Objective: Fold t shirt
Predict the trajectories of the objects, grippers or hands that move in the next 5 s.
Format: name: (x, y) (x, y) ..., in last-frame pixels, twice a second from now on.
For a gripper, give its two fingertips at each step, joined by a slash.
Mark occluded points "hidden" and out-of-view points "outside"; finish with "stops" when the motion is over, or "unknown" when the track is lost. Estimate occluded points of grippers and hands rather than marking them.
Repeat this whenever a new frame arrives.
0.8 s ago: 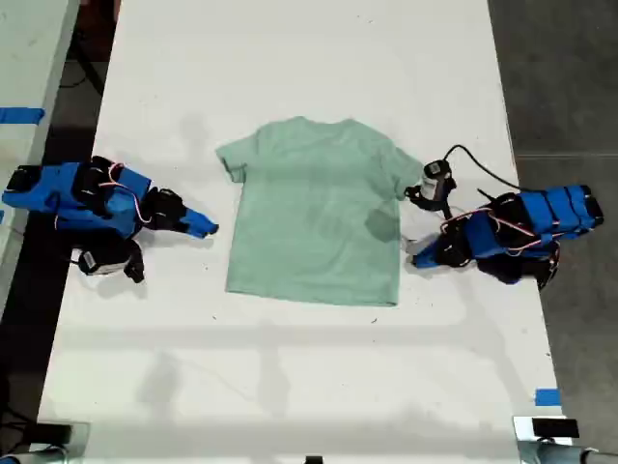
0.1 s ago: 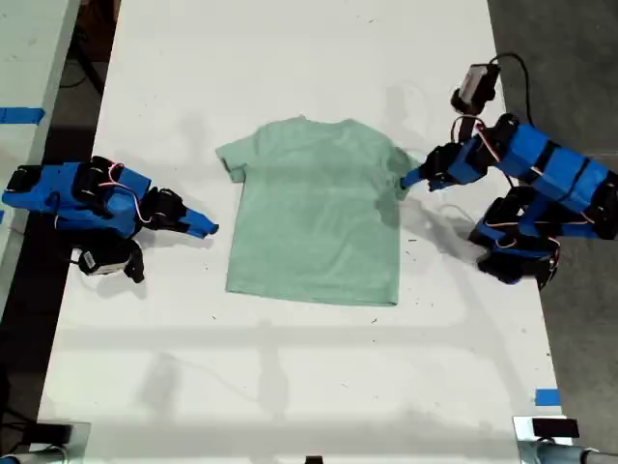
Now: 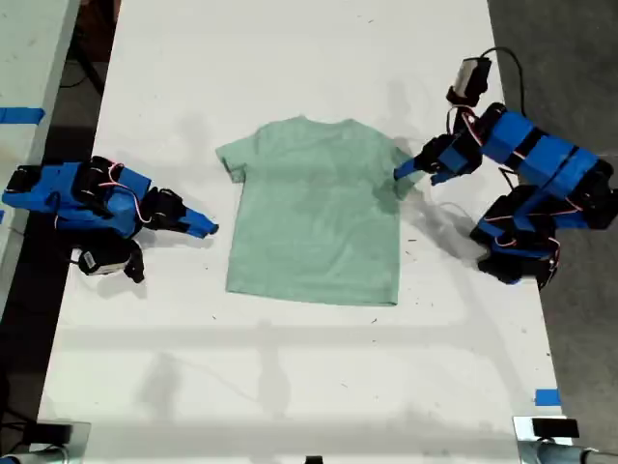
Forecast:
robot's left gripper: (210, 236)/(214, 234) (210, 236)/(214, 234) (210, 236)/(214, 234) (210, 236)/(214, 234) (210, 236)/(214, 234) (210, 236)/(214, 234) (210, 236)/(214, 234) (210, 236)/(214, 234) (210, 236)/(214, 234) (210, 236)/(214, 234) (214, 215)/(218, 211)
robot's right gripper: (432, 179)/(406, 173) (432, 169)/(415, 161) (432, 171)/(430, 170) (399, 144)/(397, 144) (335, 177)/(333, 177) (339, 176)/(319, 176) (407, 212)/(403, 211) (411, 240)/(407, 240) stops

